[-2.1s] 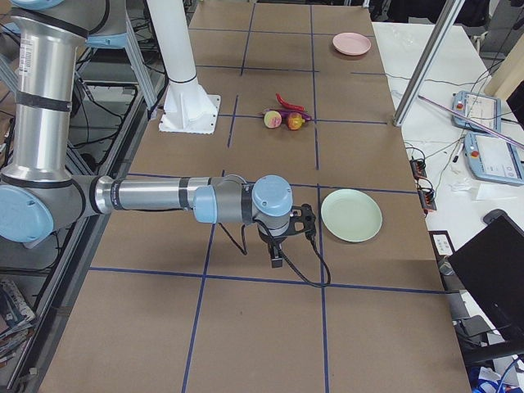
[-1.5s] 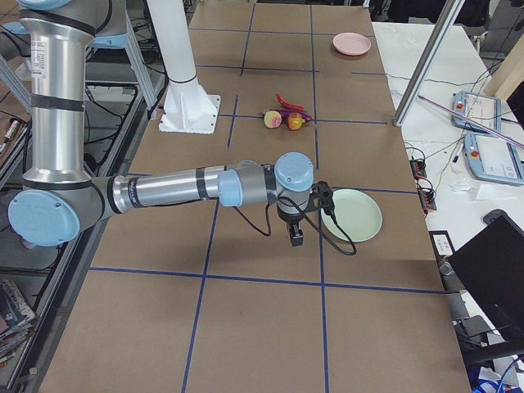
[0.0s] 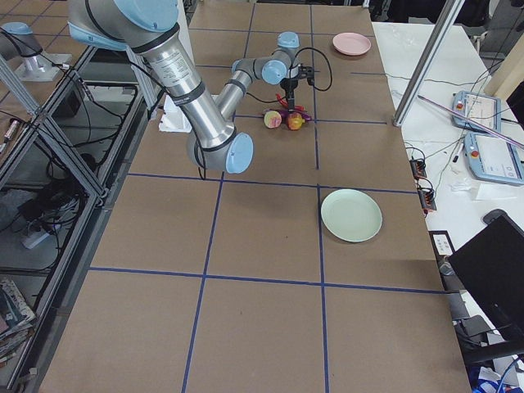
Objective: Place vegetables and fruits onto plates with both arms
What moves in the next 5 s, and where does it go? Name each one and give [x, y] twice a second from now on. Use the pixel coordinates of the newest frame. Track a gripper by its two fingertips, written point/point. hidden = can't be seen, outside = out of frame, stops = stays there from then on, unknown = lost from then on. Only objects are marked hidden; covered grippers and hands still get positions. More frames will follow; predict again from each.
yellow-pink peach: [273, 120] [273, 120] [273, 120] [273, 120] [285, 117] [297, 115] [318, 155] [339, 194] [347, 213] [344, 217] [341, 221]
robot's right gripper: [288, 100]/[290, 113] [278, 106]/[282, 118] [271, 111]/[276, 122] [271, 114]/[276, 123] [280, 104]/[283, 112] [306, 115]/[309, 124] [336, 155]/[343, 166] [350, 195]/[358, 207] [343, 209]/[350, 221] [341, 206]/[351, 224] [345, 194]/[354, 213]

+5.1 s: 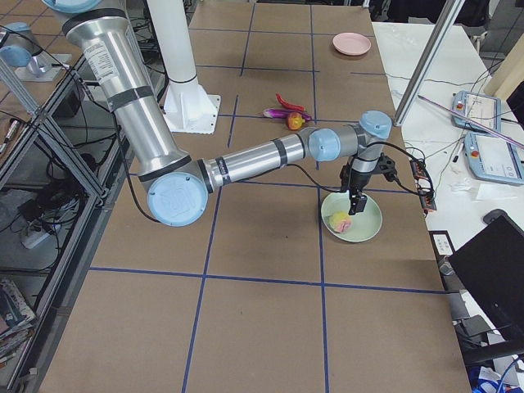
purple eggplant: [287, 115] [287, 115] [287, 115] [287, 115] [287, 115] [288, 114] [292, 110] [312, 88] [340, 57] [348, 45] [349, 42]
robot's left gripper: outside outside/[297, 6] [297, 35]/[293, 41] [273, 77]/[271, 86] [272, 100]/[271, 111] [273, 110]/[272, 117] [274, 111]/[274, 114] [297, 88]/[298, 91] [327, 55]/[329, 58] [339, 38]/[340, 41] [337, 35]/[337, 39]
robot's right gripper: [343, 193]/[352, 214] [311, 220]/[319, 244] [281, 239]/[286, 266] [279, 238]/[283, 264] [279, 237]/[283, 264] stops

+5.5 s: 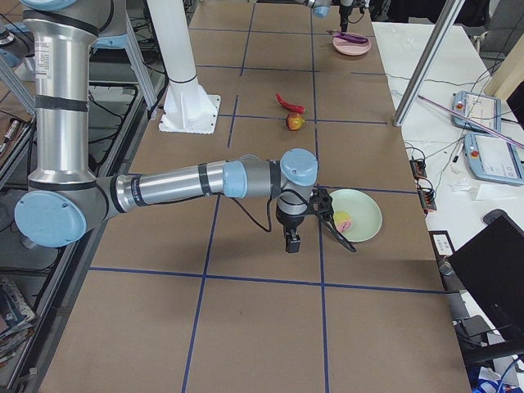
red-yellow pomegranate: [295, 121] [295, 121] [295, 121] [295, 121] [295, 121] [295, 121] [295, 121] [303, 118] [323, 138] [342, 164] [346, 195]
robot's right gripper: [284, 222]/[290, 248] [300, 174]/[309, 196] [300, 130]/[306, 146] [296, 105]/[298, 118] [295, 104]/[298, 116] [294, 112]/[297, 123] [293, 116]/[295, 127] [300, 114]/[302, 123] [327, 131]/[332, 141] [340, 171]/[351, 183] [343, 193]/[355, 206]

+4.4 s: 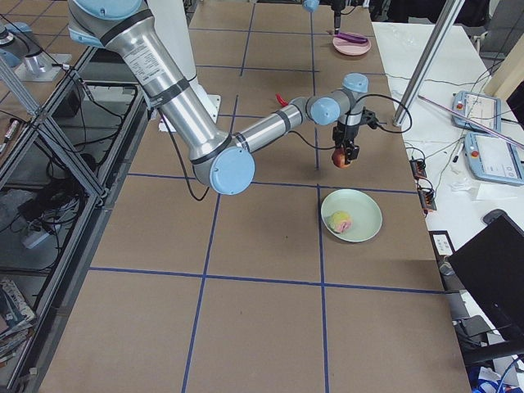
red-yellow pomegranate: [341, 158] [346, 190] [347, 201] stops
red chili pepper: [290, 106] [290, 106] [290, 106] [290, 106] [290, 106] [290, 106] [290, 106] [288, 107] [294, 101] [306, 88] [322, 68]
robot's left gripper: [332, 30]/[333, 37] [332, 30]/[333, 37] [331, 33]/[331, 39] [325, 47]/[323, 53] [313, 71]/[310, 77] [298, 95]/[293, 103] [291, 106]/[285, 113] [290, 109]/[286, 116] [290, 111]/[288, 114] [304, 98]/[303, 101] [333, 65]/[334, 68]
robot's right gripper: [339, 165]/[350, 177] [343, 192]/[355, 204] [346, 189]/[358, 206] [354, 203]/[362, 225] [332, 240]/[338, 267] [293, 262]/[297, 291] [287, 262]/[291, 292] stops

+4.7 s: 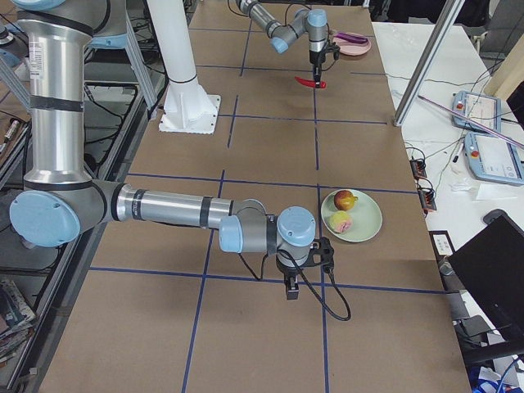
red chili pepper: [310, 83] [329, 59] [345, 38] stops
robot's left gripper: [317, 85]/[316, 88] [339, 54]/[340, 57] [343, 41]/[344, 44] [344, 36]/[343, 46] [343, 26]/[339, 36] [326, 15]/[322, 24] outside/[296, 6] outside outside stops
robot's right gripper: [286, 263]/[290, 292] [286, 264]/[289, 293] [286, 264]/[289, 293] [286, 263]/[289, 292] [286, 263]/[289, 292] [287, 261]/[290, 290] [287, 260]/[291, 289] [287, 257]/[290, 286] [282, 248]/[284, 277] [279, 248]/[281, 277] [278, 249]/[279, 278]

